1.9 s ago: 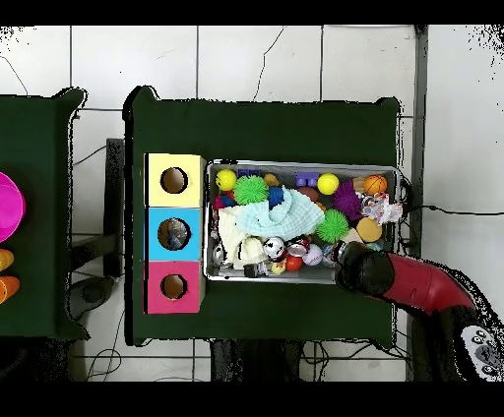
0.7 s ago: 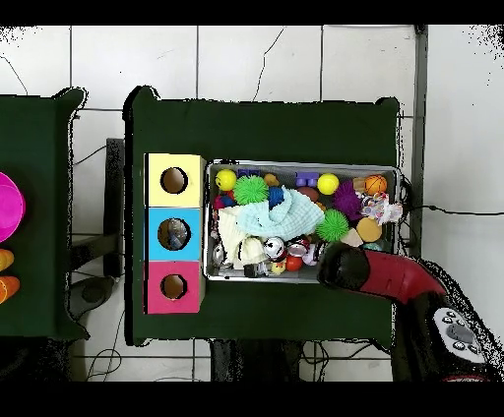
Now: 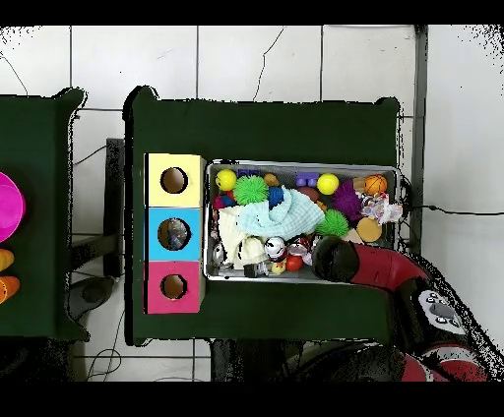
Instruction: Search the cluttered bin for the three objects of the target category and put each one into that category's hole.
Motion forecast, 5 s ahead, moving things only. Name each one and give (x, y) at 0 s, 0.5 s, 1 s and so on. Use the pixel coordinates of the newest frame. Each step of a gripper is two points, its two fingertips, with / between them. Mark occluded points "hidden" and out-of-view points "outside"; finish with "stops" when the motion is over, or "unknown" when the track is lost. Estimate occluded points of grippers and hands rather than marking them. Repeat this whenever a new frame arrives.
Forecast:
gripper: (322, 240)/(336, 243) (324, 240)/(337, 243) (341, 246)/(356, 250) (344, 252)/(359, 256) (337, 260)/(351, 264) (331, 264)/(346, 268) (329, 263)/(343, 266) (329, 262)/(343, 265) (332, 261)/(342, 264) (332, 261)/(342, 264) (340, 264)/(340, 264)

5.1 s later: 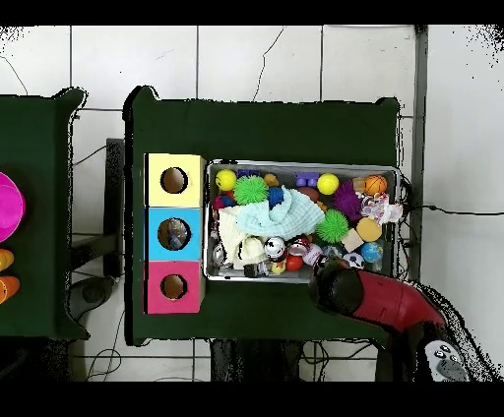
gripper: (340, 263)/(340, 263) (346, 250)/(346, 250) (349, 247)/(349, 247) (332, 245)/(346, 251) (326, 241)/(339, 246) (318, 243)/(332, 248) (319, 242)/(333, 247) (335, 254)/(350, 260) (349, 259)/(364, 266) (344, 263)/(358, 269) (337, 266)/(351, 272)

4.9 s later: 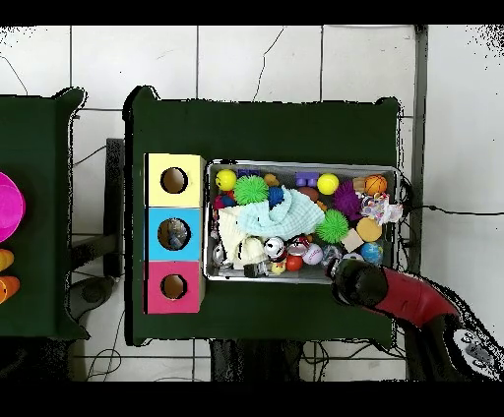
blue globe ball: (372, 253) (372, 253) (372, 253) (372, 253) (373, 252) (373, 253) (368, 255) (369, 259) stops
gripper: (339, 266)/(352, 271) (334, 266)/(347, 271) (331, 264)/(344, 269) (331, 263)/(345, 268) (328, 256)/(341, 260) (329, 255)/(336, 257) (330, 255)/(330, 255) (332, 254)/(332, 254) (339, 248)/(339, 248) (333, 237)/(333, 237) (325, 238)/(332, 240)

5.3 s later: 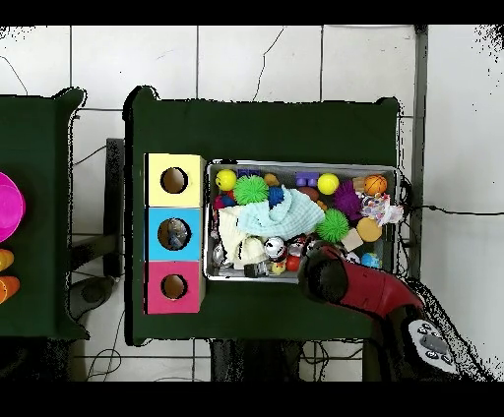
gripper: (320, 241)/(334, 246) (325, 242)/(339, 247) (344, 245)/(358, 252) (341, 241)/(354, 247) (344, 237)/(357, 243) (340, 227)/(355, 233) (327, 226)/(342, 231) (326, 228)/(341, 233) (330, 238)/(345, 244) (328, 247)/(342, 253) (324, 249)/(338, 254)

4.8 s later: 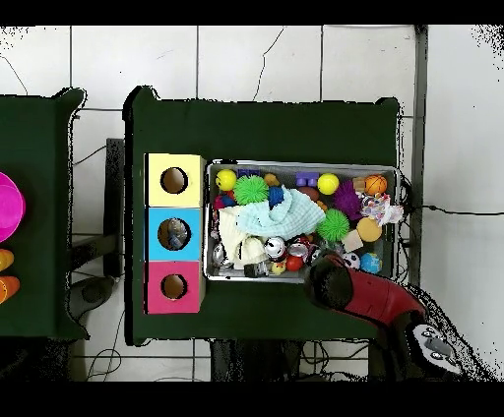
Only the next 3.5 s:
clear plastic bottle: (322, 256) (323, 256) (328, 256) (330, 255) (330, 254) (333, 254) stops
gripper: (324, 250)/(338, 255) (326, 250)/(340, 255) (335, 249)/(350, 255) (337, 251)/(351, 257) (339, 248)/(353, 254) (339, 246)/(352, 253) (348, 248)/(361, 256) (346, 244)/(359, 252)

